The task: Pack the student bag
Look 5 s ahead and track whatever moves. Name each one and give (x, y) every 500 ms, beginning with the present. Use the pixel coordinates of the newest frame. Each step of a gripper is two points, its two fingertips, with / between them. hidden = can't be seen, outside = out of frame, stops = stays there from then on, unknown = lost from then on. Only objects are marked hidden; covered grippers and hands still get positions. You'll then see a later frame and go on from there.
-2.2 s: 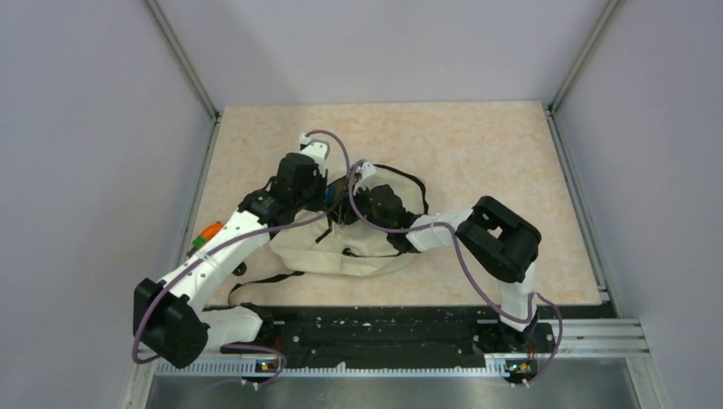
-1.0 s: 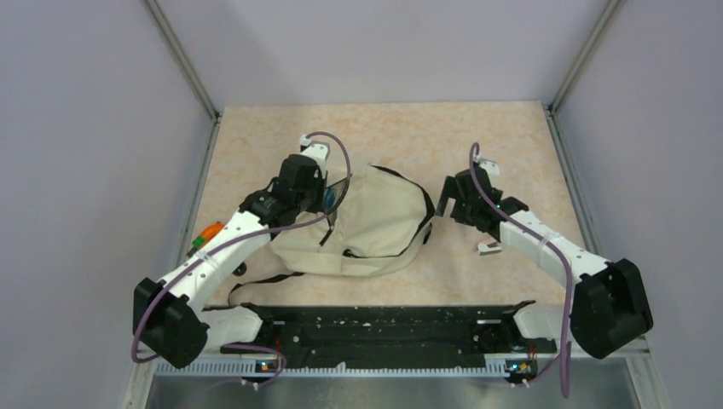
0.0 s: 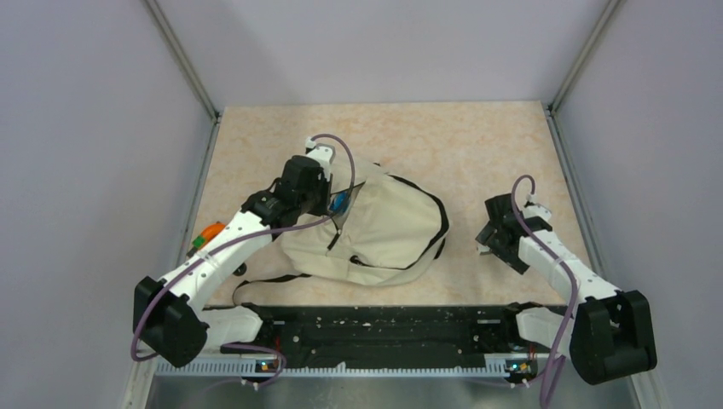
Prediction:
robot's right gripper: (489, 244)/(517, 265) (483, 237)/(506, 258) (480, 240)/(495, 252) (478, 231)/(488, 237) (423, 196)/(433, 197) (347, 218)/(355, 214) (334, 221)/(340, 215) (327, 228)/(332, 221) (327, 230)/(339, 214) (338, 222)/(350, 211) (327, 221)/(334, 214)

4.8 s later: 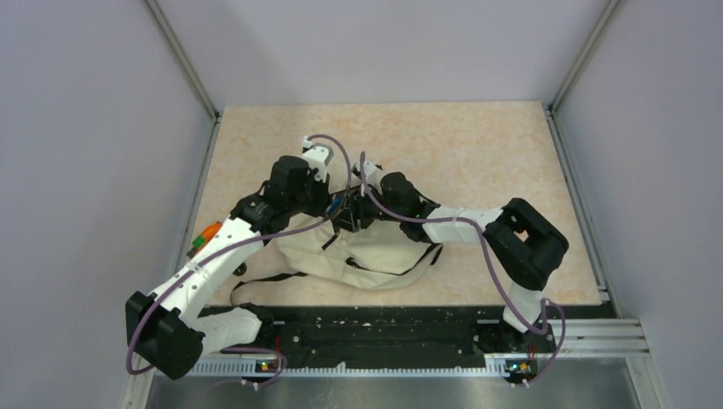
orange marker pen: hidden hidden hidden (519, 230) hidden hidden (497, 221) (448, 212) (399, 202) (355, 194) (347, 192)
robot's right gripper: (331, 222)/(339, 215) (328, 222)/(344, 209) (403, 198)/(428, 192) (498, 215)/(523, 231) (511, 218)/(529, 233) (508, 222)/(517, 229) (496, 219)/(502, 222) (442, 200)/(447, 201) (361, 218)/(365, 217) (347, 197)/(351, 197) (340, 183)/(344, 183)

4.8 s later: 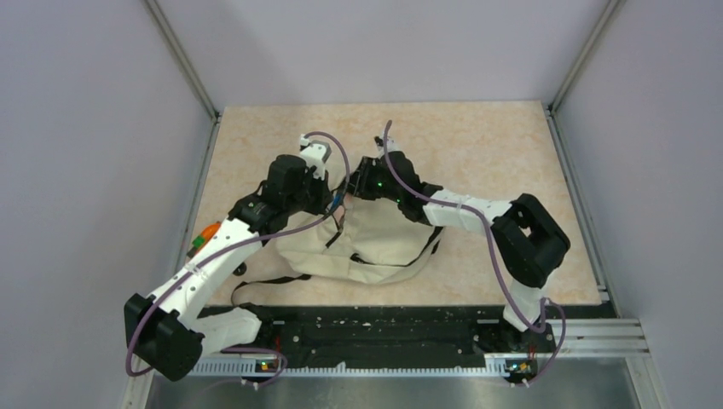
robot's left gripper: (332, 198)/(332, 198) (330, 197)/(330, 197) (327, 196)/(337, 200) (320, 185)/(344, 195) (323, 212)/(346, 218) (316, 229)/(338, 234) (310, 228)/(334, 233) (308, 228)/(332, 233) (332, 241)/(349, 246) (346, 251)/(362, 258) (347, 250)/(357, 255)
robot's right gripper: (341, 185)/(346, 186) (329, 184)/(334, 184) (324, 187)/(337, 186) (343, 185)/(366, 181) (344, 201)/(365, 194) (344, 214)/(359, 208) (341, 217)/(352, 212) (360, 215)/(360, 215) (370, 217)/(372, 217) (370, 213)/(386, 212) (381, 219)/(397, 218)

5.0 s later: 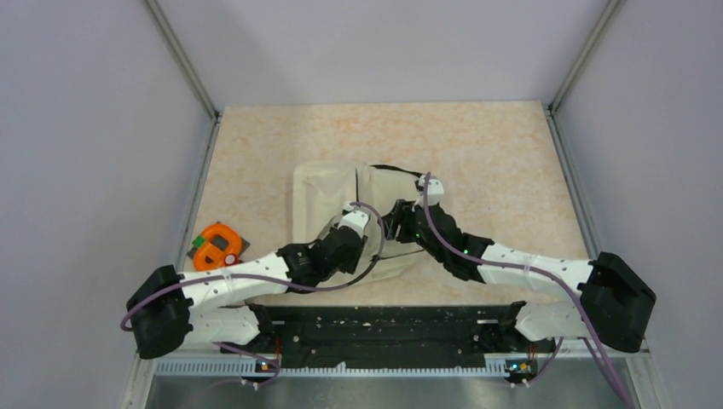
robot's left gripper: (347, 250)/(357, 255) (352, 250)/(352, 250) (353, 234)/(353, 234) (353, 233)/(353, 233) (353, 232)/(353, 232) (353, 220)/(353, 220) (353, 214)/(353, 214) (354, 211)/(354, 211) (342, 205)/(352, 212) (297, 197)/(329, 201) (286, 207)/(317, 207)
robot's right gripper: (380, 219)/(396, 218) (387, 222)/(403, 221) (377, 235)/(392, 225) (356, 249)/(370, 236) (360, 234)/(361, 233) (360, 237)/(361, 237) (361, 239)/(362, 238) (363, 241)/(366, 238) (379, 237)/(401, 221) (354, 234)/(368, 210) (352, 254)/(354, 227)

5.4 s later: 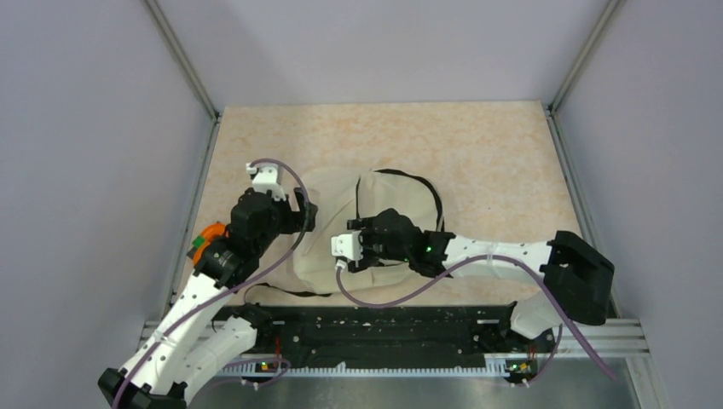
robot's left gripper: (284, 207)/(315, 207) (287, 210)/(317, 211) (317, 218)/(338, 224) (347, 229)/(367, 238) (348, 225)/(375, 229) (364, 227)/(366, 227) (357, 247)/(358, 247) (352, 251)/(353, 252) stops
robot's right gripper: (352, 249)/(351, 225) (346, 238)/(346, 238) (352, 221)/(353, 221) (362, 203)/(362, 203) (363, 203)/(363, 203) (364, 201)/(364, 201) (362, 165)/(363, 165) (351, 198)/(359, 187) (344, 236)/(350, 227) (337, 232)/(338, 231) (351, 218)/(352, 218)

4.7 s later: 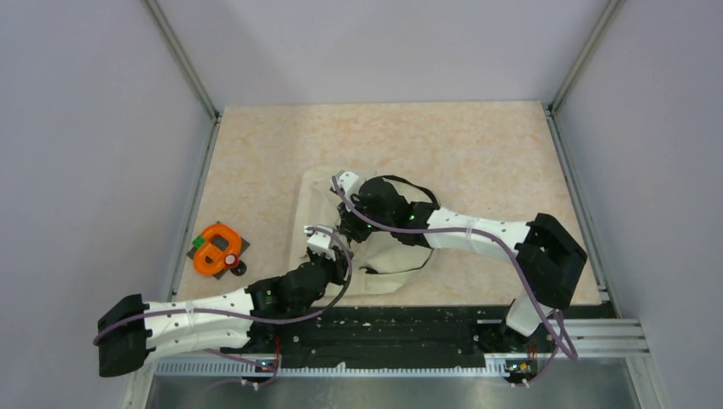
cream backpack with black trim: (364, 232) (365, 232) (366, 233) (368, 234) (369, 235) (372, 235) (377, 236) stops
robot's left gripper: (351, 253)/(352, 253) (353, 250)/(354, 250) (365, 254)/(365, 255) (336, 220)/(358, 223) (331, 217)/(360, 222) (331, 214)/(361, 219) (330, 211)/(359, 219) (330, 217)/(359, 224) stops
robot's right gripper: (340, 229)/(340, 229) (354, 218)/(354, 217) (364, 179)/(364, 179) (378, 215)/(394, 205) (366, 227)/(380, 219) (387, 228)/(388, 228) (380, 230)/(397, 219) (367, 252)/(374, 233) (368, 267)/(370, 245) (364, 262)/(364, 243) (367, 246)/(367, 245)

